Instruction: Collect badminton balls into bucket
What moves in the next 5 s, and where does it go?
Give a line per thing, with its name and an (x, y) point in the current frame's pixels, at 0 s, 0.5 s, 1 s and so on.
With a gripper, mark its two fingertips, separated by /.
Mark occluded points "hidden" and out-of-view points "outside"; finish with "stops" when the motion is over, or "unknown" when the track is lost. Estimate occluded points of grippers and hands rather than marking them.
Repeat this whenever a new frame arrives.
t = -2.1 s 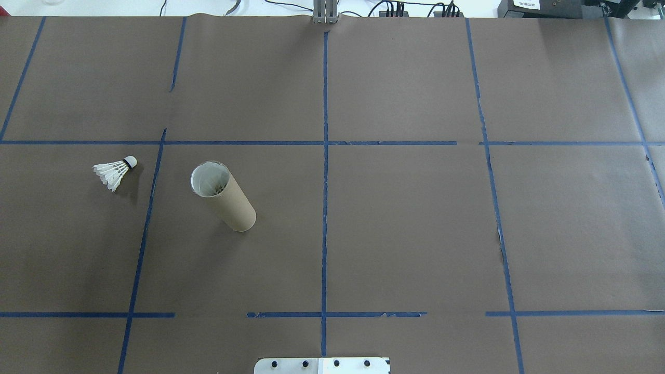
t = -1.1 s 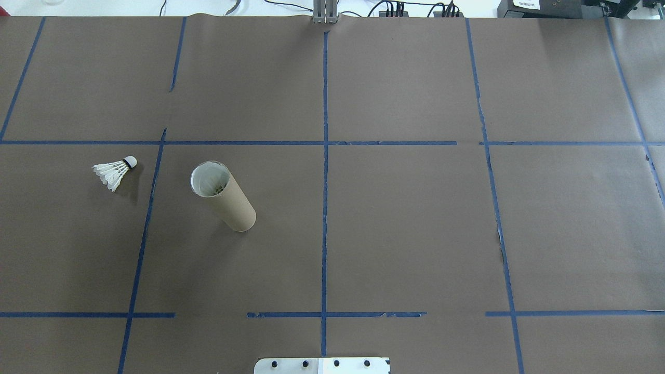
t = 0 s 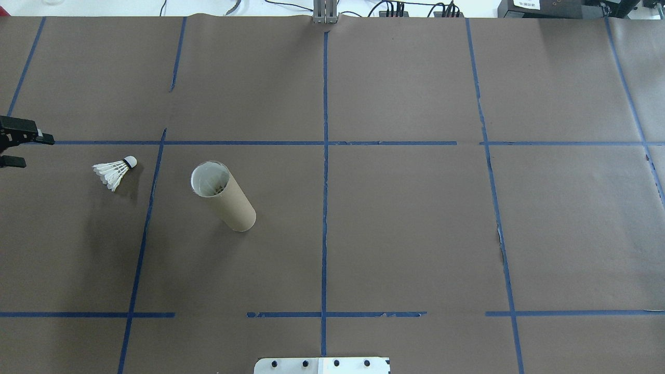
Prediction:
white feather shuttlecock: (114, 172) (114, 172) (114, 172) (114, 172) (114, 172) (114, 174) (115, 181) (104, 176) (97, 160) (95, 139) (105, 97)
black robot gripper: (54, 140)/(26, 163) (76, 157)/(52, 183) (100, 159)/(80, 188) (121, 156)/(105, 187) (126, 158)/(109, 186) (124, 166)/(111, 182) (122, 176)/(114, 180) (111, 169)/(103, 173) (103, 151)/(96, 155) (100, 130)/(93, 134) (107, 91)/(101, 95)

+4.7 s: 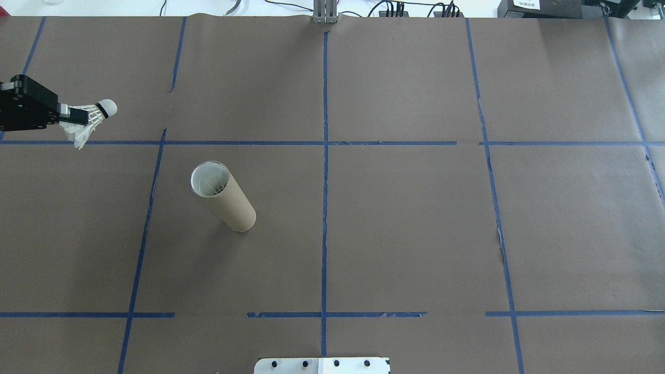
white feather shuttlecock: (87, 122) (114, 80) (122, 48) (129, 81) (144, 106) (180, 143) (202, 139) (215, 133) hidden hidden hidden
black robot gripper: (88, 116)/(82, 119) (118, 74)/(112, 78) (132, 42)/(125, 46) (142, 77)/(136, 81) (162, 104)/(155, 107) (215, 140)/(207, 143) (247, 146)/(239, 149) (256, 148)/(247, 151) (233, 156)/(224, 158) (227, 166)/(218, 168) (228, 178)/(220, 180)

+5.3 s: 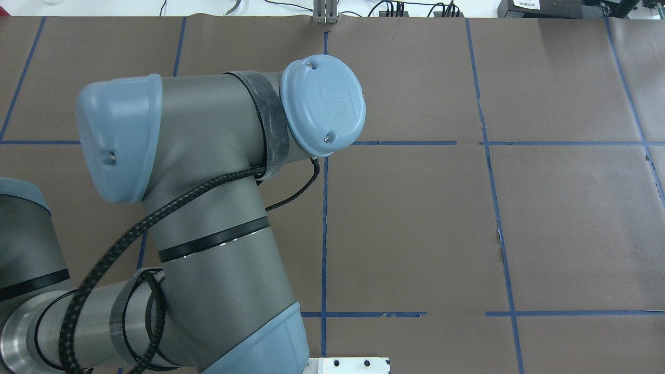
black robot gripper: (229, 185)/(220, 187) (227, 189)/(219, 191) (229, 196)/(218, 199) (231, 201)/(212, 209) (235, 208)/(216, 216) (235, 160)/(224, 163) (195, 100)/(189, 104) (147, 94)/(141, 98) (108, 86)/(103, 90) (51, 80)/(46, 86) (3, 98)/(0, 103)

